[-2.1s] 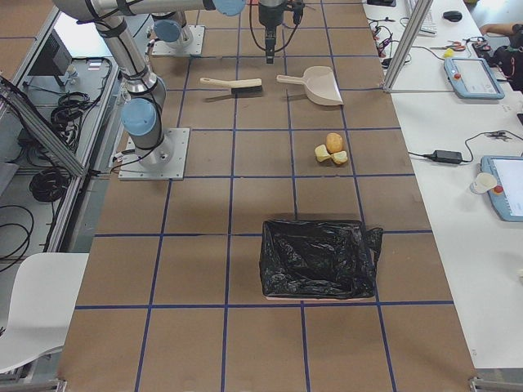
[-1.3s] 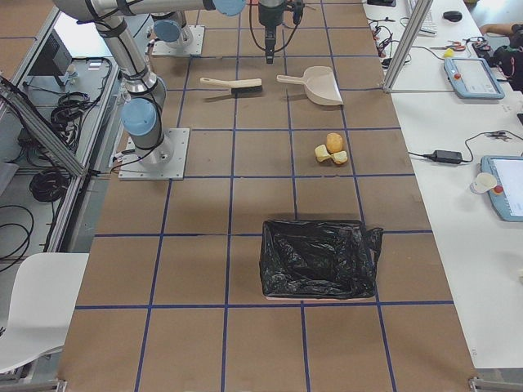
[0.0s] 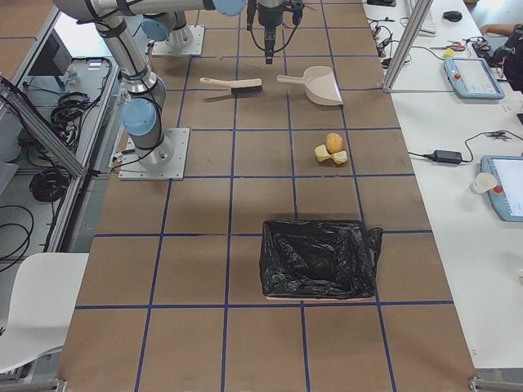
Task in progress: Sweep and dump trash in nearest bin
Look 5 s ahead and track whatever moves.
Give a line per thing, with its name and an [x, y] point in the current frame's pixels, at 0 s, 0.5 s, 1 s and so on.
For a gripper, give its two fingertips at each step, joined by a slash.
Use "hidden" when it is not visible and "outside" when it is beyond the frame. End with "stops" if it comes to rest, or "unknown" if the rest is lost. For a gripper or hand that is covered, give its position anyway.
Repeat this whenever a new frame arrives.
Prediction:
beige hand brush with black bristles: [235, 85] [235, 85] [235, 85] [235, 85] [235, 85] [235, 85] [235, 85] [235, 85] [237, 84] [238, 72] [240, 59]
robot's left gripper: [252, 20]/[250, 31] [237, 44]/[234, 56] [224, 63]/[221, 73] [215, 70]/[213, 81] [213, 74]/[211, 85] [212, 75]/[210, 86] [211, 77]/[210, 88] [211, 82]/[210, 86] [213, 81]/[212, 85] [212, 72]/[212, 76] [214, 57]/[214, 60]

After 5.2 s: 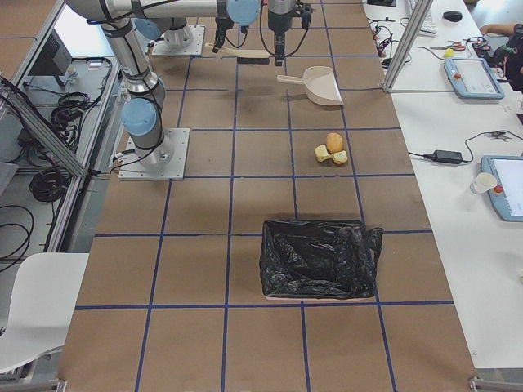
beige hand brush with black bristles: [241, 55] [249, 38] [258, 22] [261, 18] [261, 18] [261, 18] hidden hidden hidden [279, 65] [291, 82]
beige dustpan: [317, 85] [317, 85] [317, 85] [317, 85] [317, 85] [317, 85] [323, 85] [331, 86] [335, 102] [336, 139] [338, 161]
robot's left gripper: [216, 48]/[216, 52] [230, 27]/[230, 31] [241, 19]/[242, 22] [243, 19]/[244, 22] [243, 20]/[244, 22] [242, 20]/[243, 23] [242, 22]/[243, 24] [242, 21]/[243, 23] [245, 26]/[245, 28] [254, 54]/[254, 57] [271, 84]/[271, 87]
robot's right gripper: [279, 49]/[279, 66] [289, 59]/[290, 75] [294, 67]/[295, 81] [291, 74]/[292, 87] [287, 73]/[289, 86] [288, 75]/[289, 85] [292, 77]/[292, 82] [302, 74]/[304, 79] [302, 99]/[307, 104] [310, 150]/[318, 154] [336, 188]/[346, 190]

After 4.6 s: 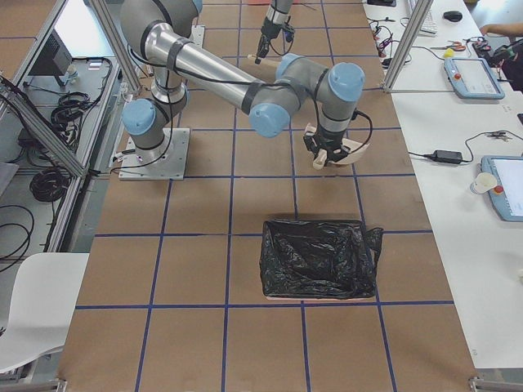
beige hand brush with black bristles: [279, 65] [295, 87] [310, 109] [313, 121] [312, 130] [309, 138] [304, 144] [299, 149] [297, 147] [303, 140] [310, 134]
beige dustpan: [337, 147] [338, 165] [339, 184] [339, 186] [338, 183] [337, 181] stops
robot's left gripper: [257, 61]/[257, 64] [274, 90]/[275, 93] [284, 108]/[285, 111] [288, 116]/[289, 119] [283, 129]/[285, 133] [282, 136]/[283, 140] [278, 141]/[277, 144] [273, 144]/[271, 147] [268, 139]/[265, 143] [278, 129]/[277, 132] [285, 131]/[286, 134]
robot's right gripper: [316, 160]/[325, 164] [338, 195]/[348, 195] [340, 210]/[349, 210] [339, 208]/[348, 208] [338, 206]/[346, 206] stops

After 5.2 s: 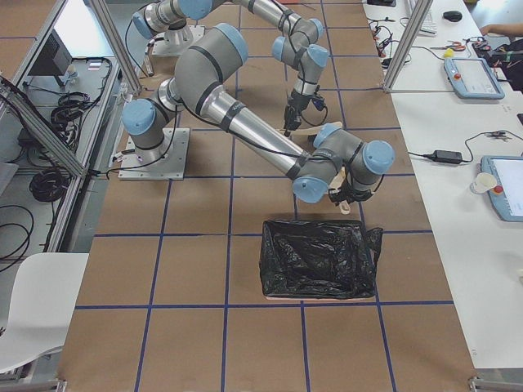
beige hand brush with black bristles: [312, 131] [307, 140] [304, 146] [303, 146] [305, 145] [311, 140] [312, 137] [311, 142] [310, 136] [309, 130] [301, 112]
robot's left gripper: [285, 132]/[287, 136] [281, 137]/[282, 140] [272, 142]/[274, 145] [272, 143]/[273, 146] [278, 138]/[280, 142] [284, 136]/[286, 139] [285, 137]/[287, 140] [282, 143]/[283, 146] [280, 145]/[279, 149] [275, 143]/[273, 146] [289, 96]/[289, 100]

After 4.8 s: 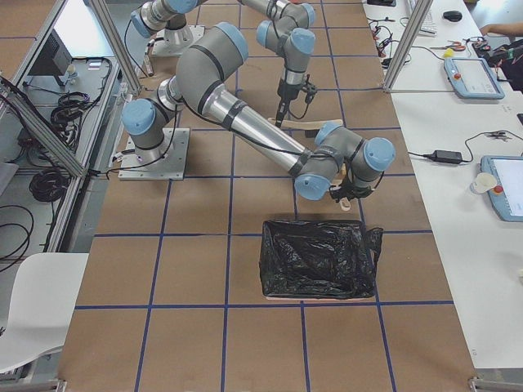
beige hand brush with black bristles: [309, 127] [292, 96] [275, 64] [260, 62] [252, 68] [246, 73] [241, 77] [237, 79] [233, 78] [230, 78] hidden
beige dustpan: [337, 175] [337, 171] [337, 168] [331, 179] [327, 205] [325, 236] [322, 267] [323, 273] [325, 263] [324, 261] [322, 226]
round orange-brown bread roll: hidden hidden hidden [333, 169] hidden hidden hidden hidden [312, 243] [310, 239] [308, 239]
yellow bread chunk: hidden hidden hidden [310, 159] [306, 182] [299, 216] [293, 251] [291, 260] [292, 250] stops
yellow bread chunk: [341, 170] hidden hidden [352, 178] hidden hidden hidden hidden hidden hidden hidden
robot's left gripper: [279, 124]/[278, 128] [288, 72]/[289, 74] [254, 53]/[255, 56] [228, 66]/[229, 69] [217, 72]/[218, 75] [217, 71]/[218, 74] [213, 72]/[213, 75] [211, 71]/[211, 74] [208, 70]/[207, 73] stops
robot's right gripper: [337, 200]/[346, 200] [336, 196]/[345, 196] [329, 193]/[338, 195] [303, 219]/[313, 224] [276, 275]/[287, 281] [284, 300]/[296, 305] [302, 309]/[315, 312] [314, 298]/[328, 299] [320, 277]/[335, 277] [319, 273]/[333, 274] [307, 233]/[320, 235]

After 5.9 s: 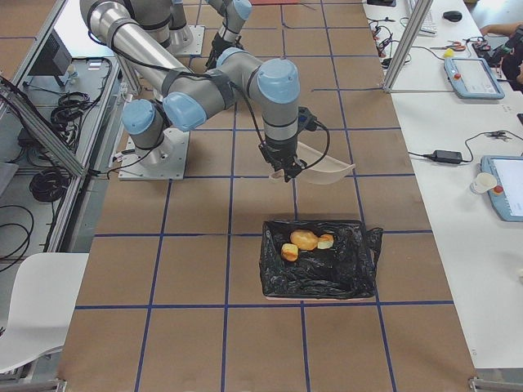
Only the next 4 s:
beige dustpan: [317, 165] [323, 143] [328, 120] [330, 101] [329, 86] [322, 83] stops
robot's left gripper: [209, 66]/[208, 74] [228, 48]/[226, 59] [255, 10]/[254, 21] outside outside outside outside outside outside
robot's right gripper: [280, 169]/[289, 175] [292, 143]/[298, 150] [296, 115]/[300, 122] [300, 86]/[302, 93] [300, 74]/[301, 79] [289, 72]/[290, 76] [287, 71]/[288, 76] [289, 72]/[290, 77] [291, 73]/[292, 78]

